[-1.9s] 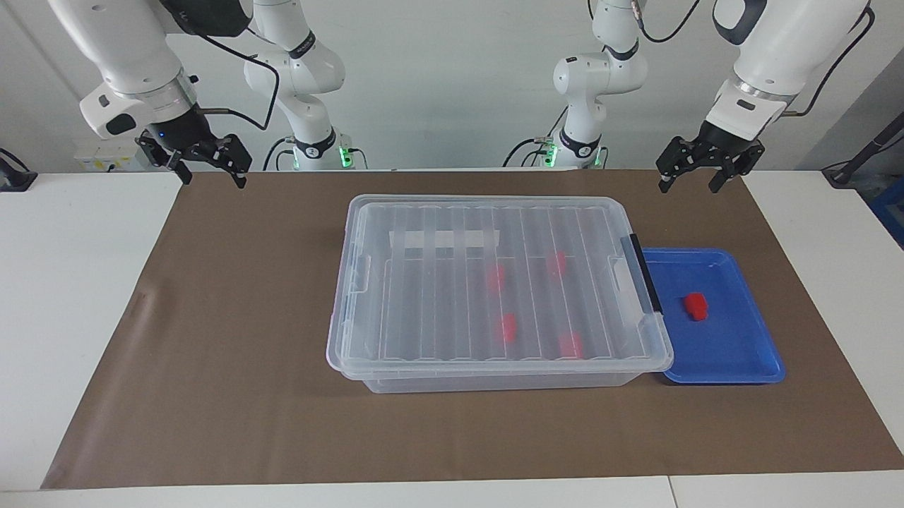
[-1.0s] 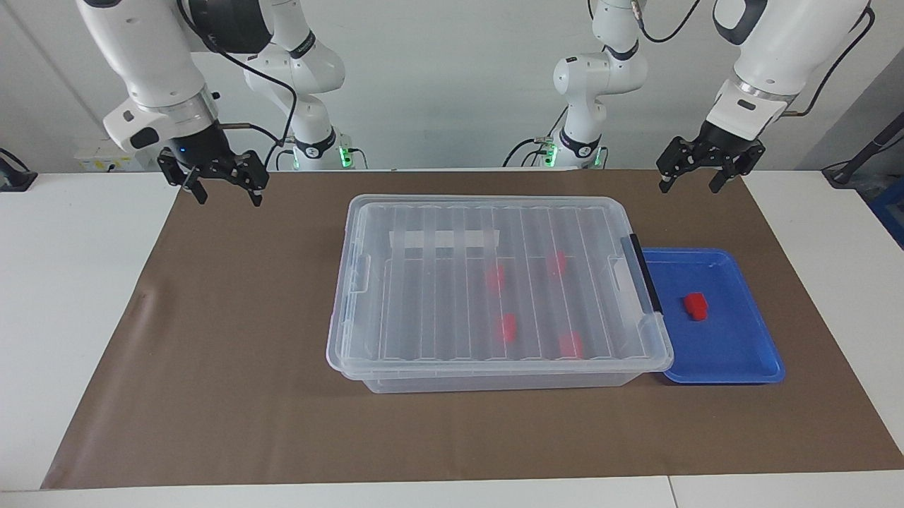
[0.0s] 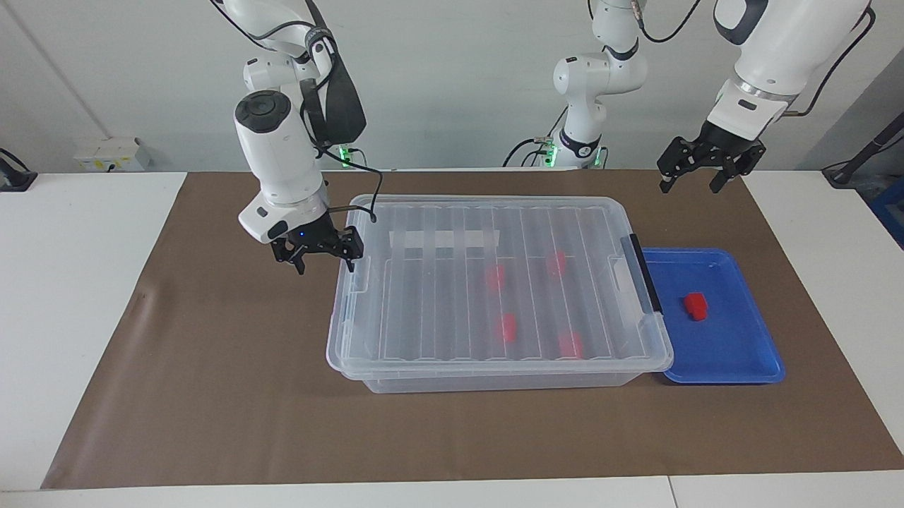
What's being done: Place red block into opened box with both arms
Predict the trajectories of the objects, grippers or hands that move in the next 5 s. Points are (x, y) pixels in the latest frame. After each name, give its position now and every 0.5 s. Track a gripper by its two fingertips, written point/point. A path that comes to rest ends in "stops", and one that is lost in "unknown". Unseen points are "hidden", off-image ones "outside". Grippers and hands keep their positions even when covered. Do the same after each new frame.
clear plastic lid: (492, 277) (492, 277) (489, 277) (477, 277) (459, 277) (444, 278) (433, 278) (423, 278) (412, 278) (401, 277) (392, 277)
robot's left gripper: (668, 188)/(714, 188) (669, 189)/(716, 188) (670, 190)/(717, 189) (671, 191)/(717, 190) (680, 200)/(726, 199) (692, 224)/(738, 221) (699, 259)/(740, 256) (696, 281)/(734, 277) (691, 299)/(728, 295) (685, 306)/(721, 303) (689, 308)/(715, 306)
robot's right gripper: (304, 271)/(349, 269) (306, 277)/(351, 275) (302, 279)/(347, 278) (284, 281)/(330, 282) (267, 282)/(313, 285) (250, 283)/(297, 287) (239, 280)/(287, 286) (231, 279)/(279, 285) (219, 277)/(267, 283) (207, 274)/(256, 282) (199, 272)/(248, 280)

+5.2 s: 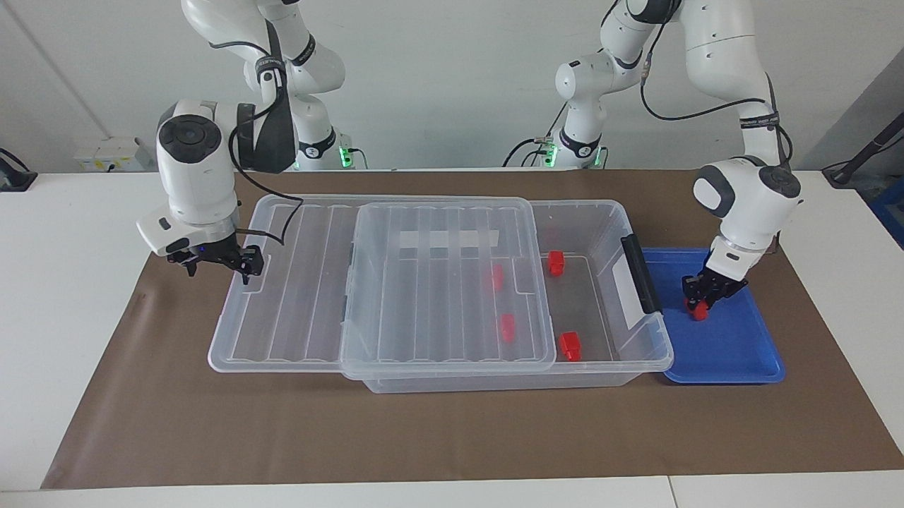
red block: (696, 306) (698, 306) (716, 296) (695, 266) (633, 263) (599, 276) (589, 284) (583, 293) (581, 302) (574, 308) (573, 308)
robot's left gripper: (694, 309)/(708, 308) (695, 309)/(708, 308) (713, 297)/(727, 296) (696, 258)/(711, 255) (629, 257)/(644, 254) (591, 278)/(605, 275) (583, 285)/(596, 283) (576, 295)/(590, 292) (574, 306)/(587, 303) (570, 311)/(583, 308) (561, 310)/(595, 301)
robot's right gripper: (195, 271)/(244, 280) (187, 271)/(237, 279) (188, 267)/(239, 275) (192, 229)/(242, 237) (188, 183)/(238, 190) stops

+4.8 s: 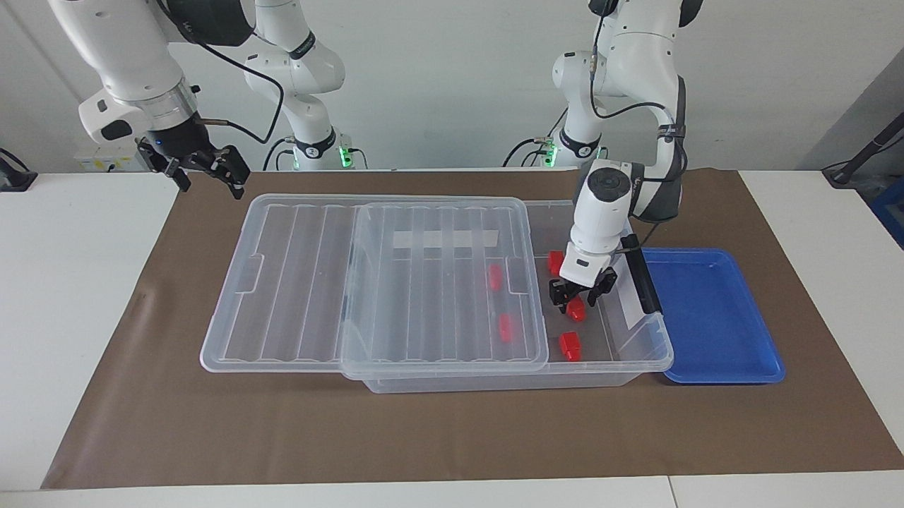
clear plastic lid: (381, 277) (381, 277) (381, 277) (381, 277) (381, 277) (381, 277) (381, 277) (383, 277) (395, 277) (424, 277) (454, 277)
robot's left gripper: (565, 311)/(590, 305) (564, 306)/(599, 295) (568, 295)/(605, 284) (581, 277)/(619, 263) (615, 243)/(658, 228) (691, 193)/(737, 183) (691, 197)/(737, 188) stops
robot's right gripper: (188, 187)/(238, 195) (186, 187)/(235, 195) (186, 187)/(235, 195) (186, 187)/(235, 195) (184, 198)/(229, 204) (199, 226)/(204, 226) (209, 271)/(209, 271) (219, 289)/(220, 289) (230, 297)/(230, 297) (263, 297)/(264, 297) (294, 294)/(295, 294)

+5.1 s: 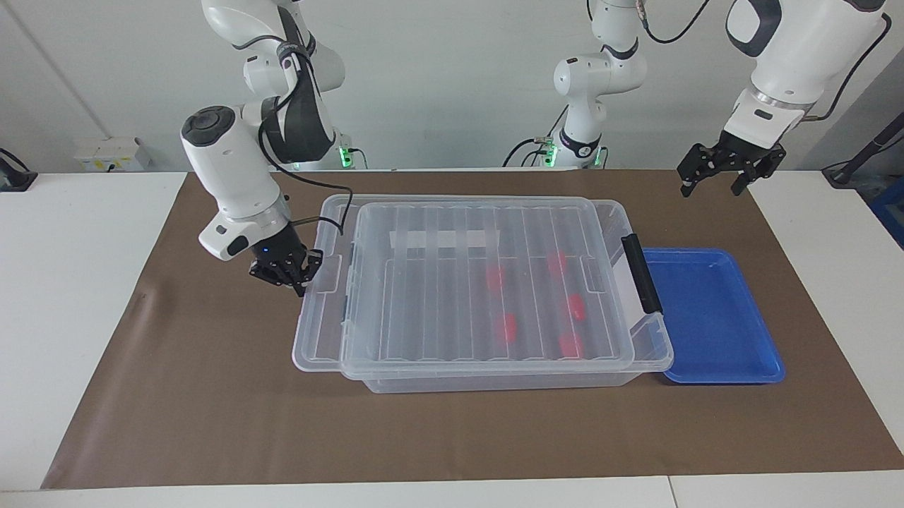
clear plastic lid: (462, 277) (475, 277) (480, 277) (484, 277) (485, 277) (489, 277) stops
robot's right gripper: (303, 293)/(304, 293) (317, 290)/(318, 290) (320, 290)/(321, 290) (327, 289)/(327, 288) (327, 288)/(328, 288) (332, 287)/(333, 287) (327, 286)/(337, 284) (259, 270)/(305, 266) (213, 218)/(264, 217) (200, 176)/(251, 179) (197, 177)/(248, 179)

